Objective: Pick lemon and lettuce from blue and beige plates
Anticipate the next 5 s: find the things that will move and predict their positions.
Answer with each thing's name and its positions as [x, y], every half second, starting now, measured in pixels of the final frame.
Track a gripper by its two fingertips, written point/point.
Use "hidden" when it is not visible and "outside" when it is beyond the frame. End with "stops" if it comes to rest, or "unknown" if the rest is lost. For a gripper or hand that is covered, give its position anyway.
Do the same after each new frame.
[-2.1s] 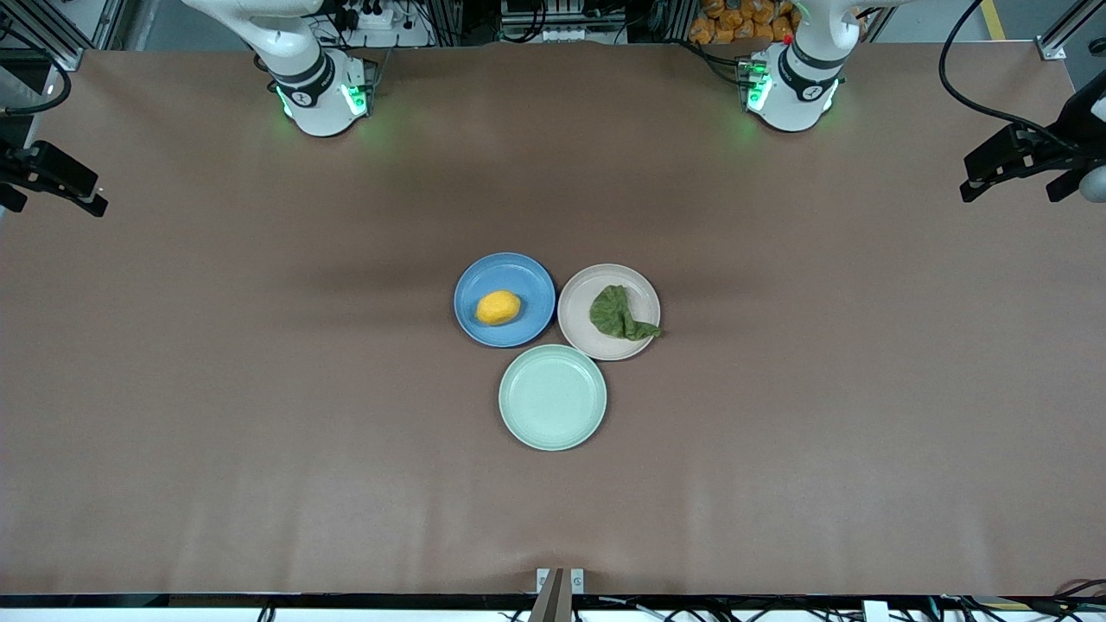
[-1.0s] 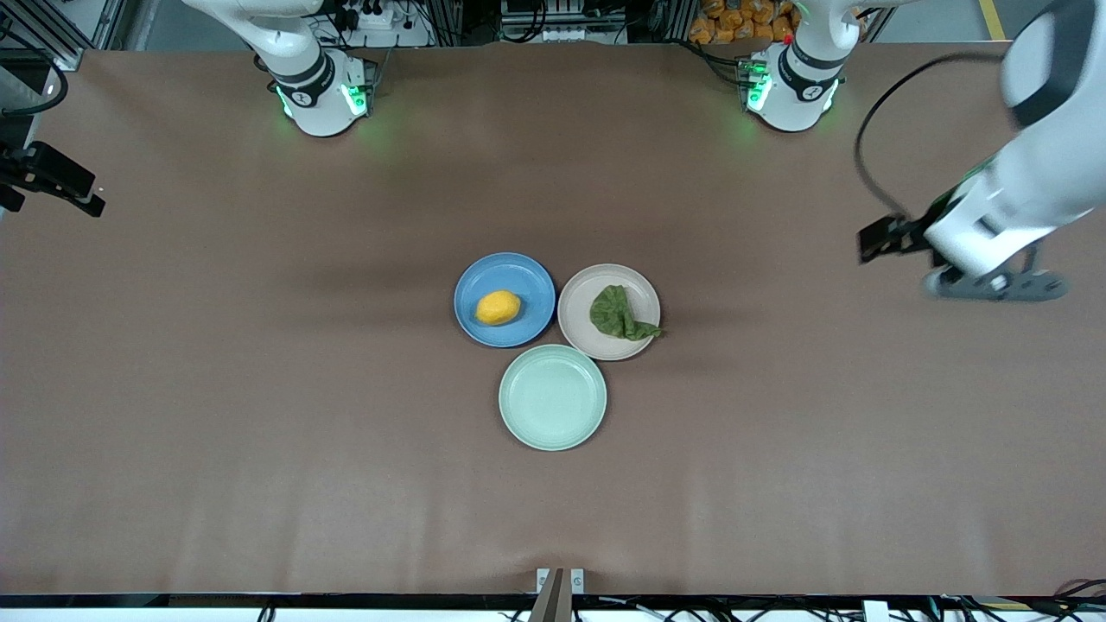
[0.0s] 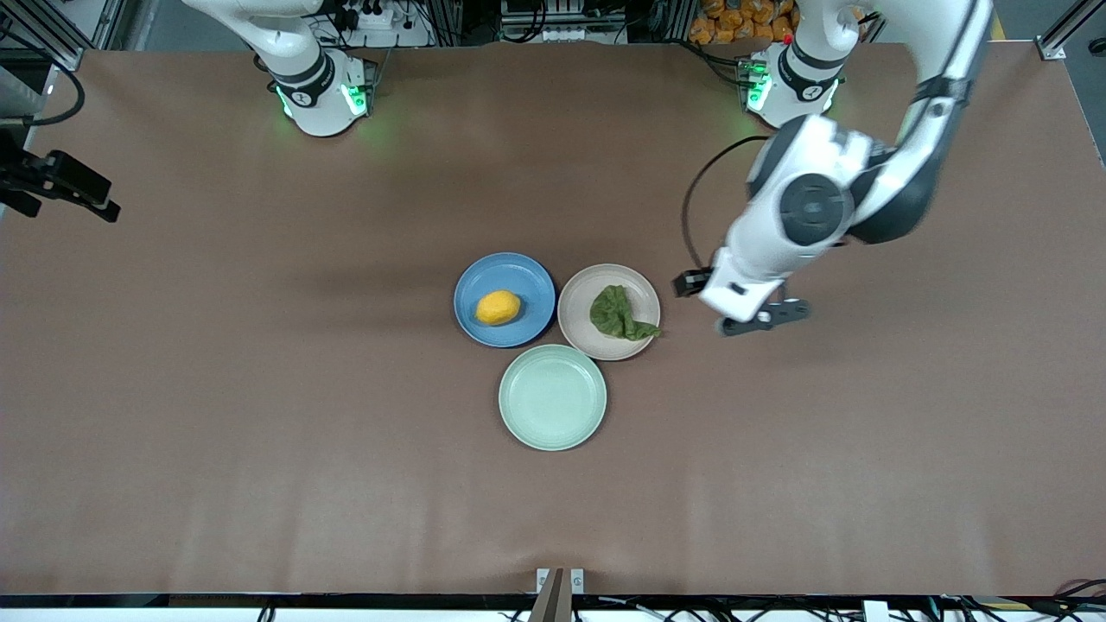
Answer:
yellow lemon: [498, 308] [498, 308] [498, 308] [498, 308] [498, 308] [498, 308] [498, 308] [498, 308] [495, 306] [493, 306] [465, 318]
green lettuce leaf: [620, 314] [620, 314] [620, 314] hidden hidden [744, 341] [821, 355] [807, 363] stops
robot's left gripper: [687, 291]/[738, 279] [618, 308]/[661, 291] [603, 319]/[640, 304] [606, 311]/[626, 304] [629, 316]/[630, 316] [734, 326]/[735, 326] [819, 352]/[820, 351] [811, 362]/[819, 359] [815, 368]/[859, 357] [877, 332]/[943, 329] [920, 271]/[999, 269]
robot's right gripper: [41, 211]/[114, 215] [105, 229]/[171, 241] [218, 239]/[276, 258] [332, 258]/[379, 282] [393, 271]/[431, 300] [441, 284]/[470, 317] [455, 283]/[479, 320] [485, 281]/[507, 317] [484, 286]/[505, 319] [487, 294]/[502, 315] [473, 308]/[490, 329]

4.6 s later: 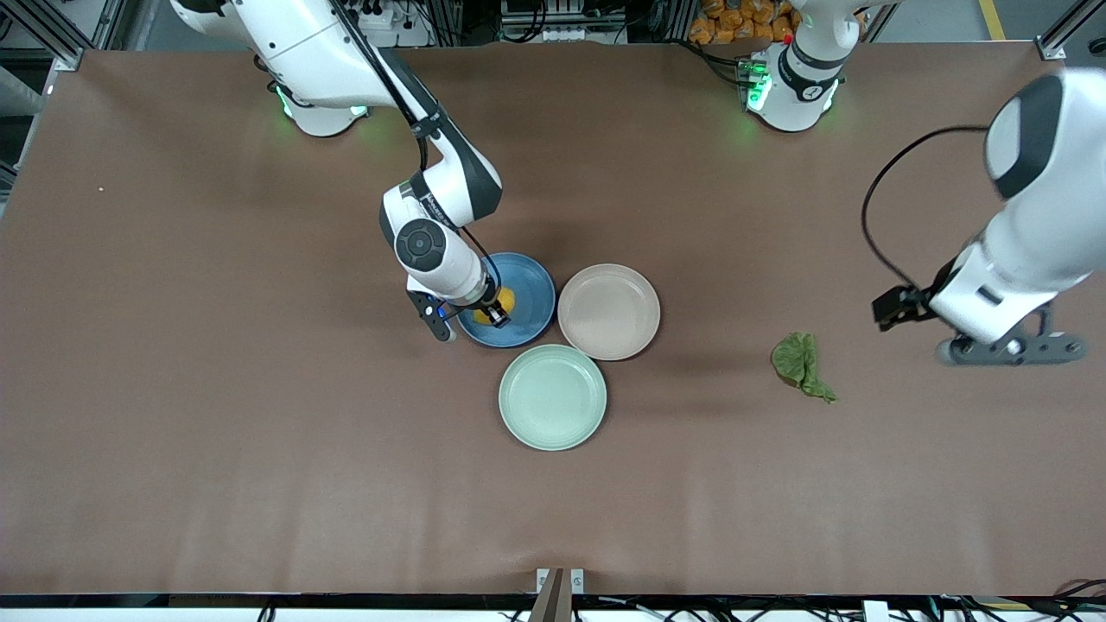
yellow lemon: [493, 306] [461, 321] [404, 338] [324, 355] [266, 363] [254, 384] stops
robot's left gripper: [885, 325]/[954, 323] [923, 264]/[1003, 261] [931, 210]/[1014, 206] [924, 205]/[1003, 202] [935, 208]/[1014, 204] [927, 211]/[1004, 208] [928, 214]/[1005, 212] [914, 214]/[992, 212] [892, 209]/[969, 211] [880, 196]/[956, 199] [881, 198]/[957, 201]
robot's right gripper: [487, 295]/[503, 316] [467, 310]/[485, 331] [390, 328]/[413, 347] [309, 348]/[337, 360] [251, 360]/[283, 362] [239, 385]/[270, 382] [229, 387]/[270, 386] [206, 375]/[255, 373] [200, 331]/[250, 329] [180, 308]/[234, 306] [105, 275]/[167, 277]

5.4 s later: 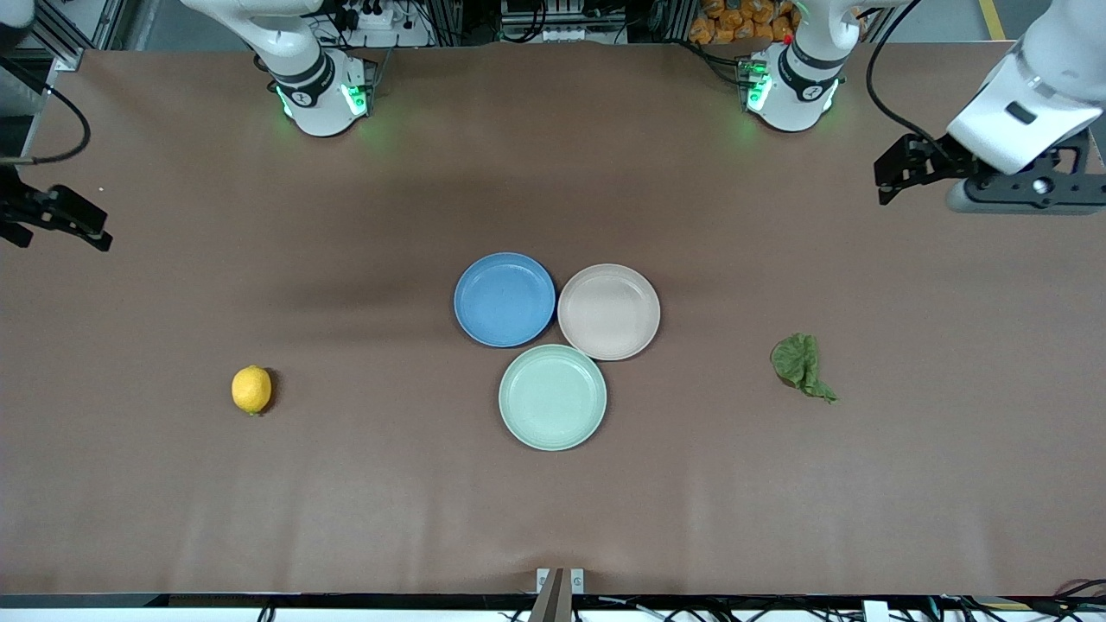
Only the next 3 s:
robot's left gripper: [885, 199]/[962, 201] [901, 198]/[979, 199] [926, 197]/[1006, 195] [925, 201]/[1005, 199] [922, 211]/[1001, 210] [939, 218]/[1014, 216] [936, 218]/[1013, 220]
robot's right gripper: [32, 241]/[106, 245] [15, 225]/[91, 227] [19, 202]/[94, 205] stops

